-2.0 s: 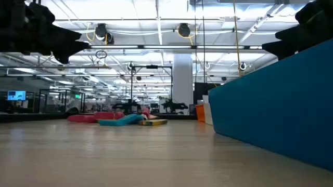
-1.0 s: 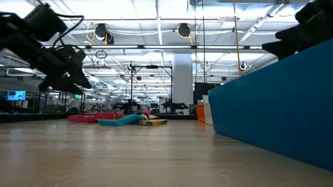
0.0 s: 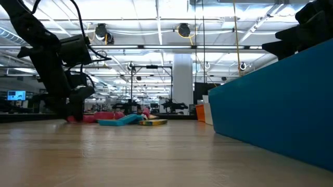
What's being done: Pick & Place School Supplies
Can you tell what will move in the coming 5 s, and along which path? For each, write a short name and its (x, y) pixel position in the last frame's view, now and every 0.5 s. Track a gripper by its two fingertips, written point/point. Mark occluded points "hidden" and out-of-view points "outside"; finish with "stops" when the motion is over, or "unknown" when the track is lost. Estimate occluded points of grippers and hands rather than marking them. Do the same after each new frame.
pink-handled pliers: (84, 118) (84, 118) (85, 118) (105, 97) (136, 58) (143, 39) (179, 39) (207, 44) (207, 46) (206, 50) (206, 49)
robot's left gripper: (71, 122)/(82, 123) (78, 121)/(82, 122) (81, 119)/(82, 119) (100, 96)/(102, 97) (131, 63)/(132, 62) (139, 46)/(139, 45) (172, 51)/(172, 50) (197, 52)/(198, 52) (196, 54)/(197, 54) (195, 57)/(196, 57) (195, 58)/(196, 58)
robot's right gripper: (274, 37)/(262, 47) (274, 37)/(262, 47) (274, 37)/(262, 47) (274, 37)/(262, 47) (274, 37)/(262, 47) (274, 37)/(262, 47) (273, 12)/(261, 28) (260, 26)/(255, 39) (244, 49)/(243, 58) (220, 42)/(219, 49) (221, 36)/(219, 42)

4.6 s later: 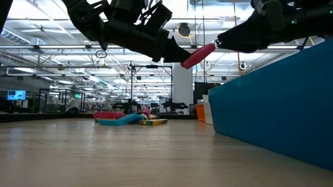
pink-handled pliers: (206, 51) (206, 49) (206, 47) (206, 45) (212, 33) (243, 33) (287, 54) hidden hidden hidden hidden
robot's left gripper: (195, 58)/(196, 58) (195, 58)/(196, 58) (195, 58)/(196, 58) (194, 56)/(197, 55) (191, 45)/(196, 41) (176, 37)/(178, 31) (174, 44)/(177, 38) (174, 45)/(177, 38) (172, 50)/(175, 44) (145, 81)/(153, 78) (107, 100)/(119, 101)
robot's right gripper: (219, 38)/(218, 45) (221, 37)/(219, 42) (220, 38)/(220, 40) (221, 27)/(220, 30) (223, 22)/(221, 25) (259, 3)/(252, 10) (293, 42)/(280, 48) (297, 43)/(274, 56) (265, 15)/(247, 29) outside/(229, 7) (231, 15)/(227, 24)

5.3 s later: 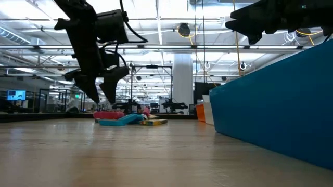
pink-handled pliers: (109, 115) (109, 115) (110, 115) (110, 115) (111, 116) (107, 114) (102, 113) (99, 97) (89, 98) (99, 98) (125, 71)
robot's left gripper: (99, 103)/(114, 104) (96, 111)/(111, 112) (101, 119)/(115, 121) (100, 121)/(111, 123) (102, 122)/(106, 122) (100, 122)/(103, 123) (99, 117)/(101, 118) (100, 97)/(102, 98) (86, 97)/(88, 98) (96, 102)/(98, 102) (126, 75)/(126, 74)

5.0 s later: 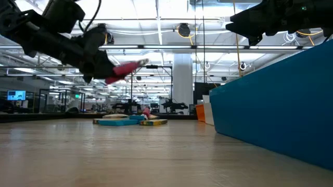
pink-handled pliers: (125, 71) (138, 52) (168, 46) (177, 45) (177, 45) (177, 45) (176, 46) (178, 43) (214, 40) (270, 36) (293, 43)
robot's left gripper: (126, 75)/(126, 74) (137, 56)/(137, 55) (171, 51)/(171, 50) (176, 52)/(176, 51) (176, 54)/(176, 53) (176, 54)/(176, 53) (176, 54)/(176, 53) (173, 55)/(176, 48) (170, 47)/(172, 34) (144, 68)/(147, 60) (130, 79)/(135, 70)
robot's right gripper: (230, 20)/(227, 27) (221, 27)/(218, 33) (210, 24)/(207, 33) (199, 16)/(194, 33) (192, 26)/(188, 39) (192, 29)/(189, 38) (191, 31)/(190, 35) (192, 27)/(190, 32) (213, 5)/(209, 12) outside (302, 8)/(288, 18)

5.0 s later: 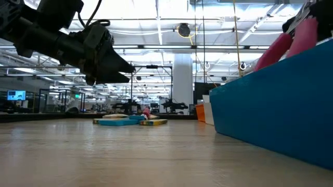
pink-handled pliers: (293, 43) (284, 54) (278, 61) (278, 61) hidden hidden hidden hidden hidden hidden hidden
robot's left gripper: (130, 79)/(135, 70) (131, 78)/(135, 68) (130, 79)/(135, 70) (130, 79)/(134, 69) (130, 79)/(134, 69) (130, 79)/(134, 69) (132, 79)/(137, 70) (134, 91)/(143, 87) (140, 102)/(151, 98) (145, 114)/(157, 113) (141, 116)/(153, 116)
robot's right gripper: (302, 8)/(288, 18) (286, 39)/(276, 45) (274, 56)/(265, 61) (274, 57)/(264, 63) (272, 56)/(261, 63) (270, 42)/(255, 55) outside outside/(237, 6) (223, 27)/(223, 32) (220, 40)/(219, 44) (220, 39)/(219, 44)

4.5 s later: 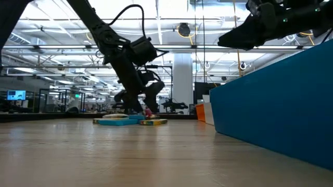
pink-handled pliers: (147, 114) (145, 114) (144, 114) (144, 112) (150, 93) (152, 64) (148, 47) (144, 25) (147, 21) (161, 24) (172, 28)
robot's left gripper: (145, 114)/(157, 113) (141, 116)/(153, 116) (144, 115)/(154, 114) (149, 114)/(153, 114) (161, 94)/(163, 94) (166, 52)/(167, 51) (157, 46)/(158, 45) (149, 3)/(147, 0) (155, 5)/(154, 3) (166, 12)/(165, 10) (183, 17)/(183, 14)
robot's right gripper: (220, 40)/(219, 44) (220, 39)/(219, 44) (220, 39)/(219, 44) (220, 39)/(219, 44) (220, 40)/(220, 45) (221, 44)/(221, 49) (221, 43)/(220, 49) (202, 43)/(203, 48) (181, 42)/(181, 48) (164, 32)/(165, 46) (164, 38)/(166, 50)

